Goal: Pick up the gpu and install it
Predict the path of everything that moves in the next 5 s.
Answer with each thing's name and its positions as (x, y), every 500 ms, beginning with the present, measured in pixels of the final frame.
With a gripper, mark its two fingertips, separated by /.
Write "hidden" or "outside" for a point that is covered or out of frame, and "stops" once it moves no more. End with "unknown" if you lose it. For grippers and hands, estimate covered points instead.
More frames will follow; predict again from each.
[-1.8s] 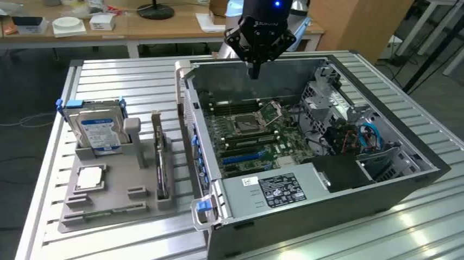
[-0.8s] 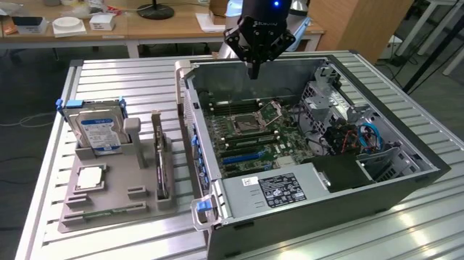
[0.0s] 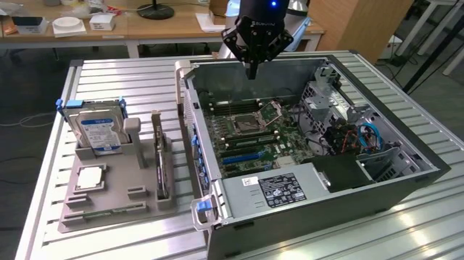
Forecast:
gripper: (250, 78)/(250, 78) (248, 78)/(248, 78) (246, 78)/(246, 78) (244, 78)/(244, 78) (242, 79)/(241, 79) (239, 79)/(239, 79) (236, 79)/(236, 79) (234, 80)/(233, 80) (231, 80)/(231, 80) (228, 80)/(228, 80) (226, 81)/(226, 81)

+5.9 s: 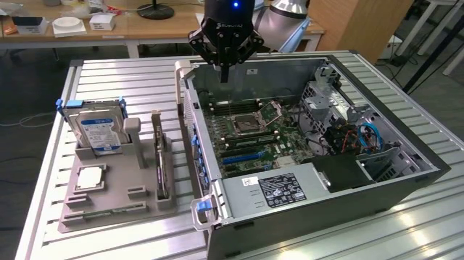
gripper: (223, 81)/(222, 81) (221, 81)/(221, 81) (219, 82)/(219, 82) (218, 82)/(217, 82) (216, 82)/(215, 82) (214, 82)/(213, 82) (212, 83)/(212, 83) (210, 83)/(210, 83) (208, 83)/(207, 83) (205, 83)/(205, 83) (203, 84)/(203, 84)

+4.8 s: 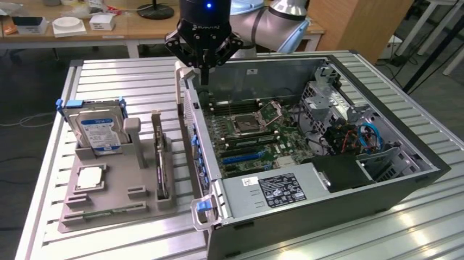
gripper: (204, 83)/(204, 83) (201, 84)/(201, 84) (198, 84)/(198, 84) (195, 84)/(195, 84) (192, 85)/(192, 85) (190, 85)/(189, 85) (187, 85)/(187, 85) (184, 86)/(184, 86) (182, 86)/(181, 86) (179, 86)/(179, 86) (177, 86)/(176, 86)

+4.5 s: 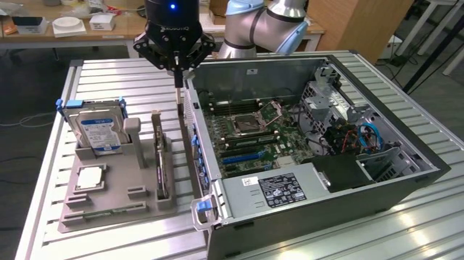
gripper: (179, 86)/(179, 86) (177, 86)/(176, 86) (174, 87)/(174, 87) (171, 87)/(171, 87) (169, 87)/(169, 87) (166, 88)/(166, 88) (164, 88)/(163, 88) (161, 88)/(161, 88) stops

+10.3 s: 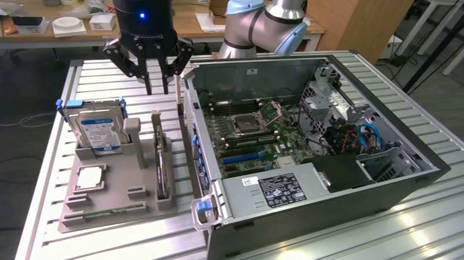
gripper: (166, 92)/(151, 93) (166, 93)/(151, 94) (166, 94)/(151, 94) (166, 95)/(151, 96) (166, 96)/(152, 97) (166, 98)/(152, 99) (166, 99)/(151, 100) (166, 100)/(151, 101) (166, 102)/(151, 103) stops

